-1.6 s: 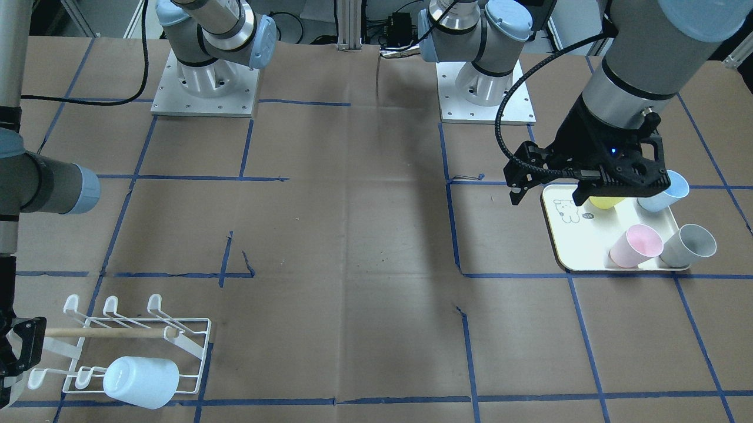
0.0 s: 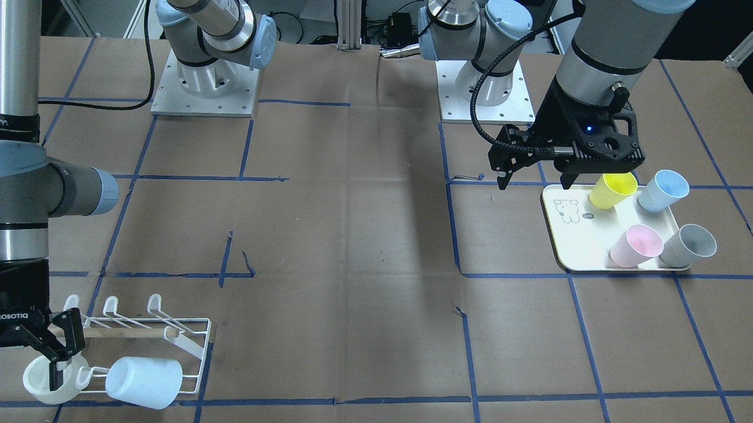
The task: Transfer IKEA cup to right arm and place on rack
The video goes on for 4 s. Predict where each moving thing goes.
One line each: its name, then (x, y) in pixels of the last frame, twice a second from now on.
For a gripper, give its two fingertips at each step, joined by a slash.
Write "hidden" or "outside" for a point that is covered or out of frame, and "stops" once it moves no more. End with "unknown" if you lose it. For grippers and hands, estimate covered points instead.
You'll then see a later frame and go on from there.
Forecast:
robot's right gripper: (53, 388)/outside (23, 371)/outside (103, 314)/(20, 326) (203, 229)/(140, 231) (251, 164)/(196, 162) (249, 135)/(192, 132) (248, 130)/(190, 127) (245, 124)/(187, 121) (242, 120)/(183, 117)

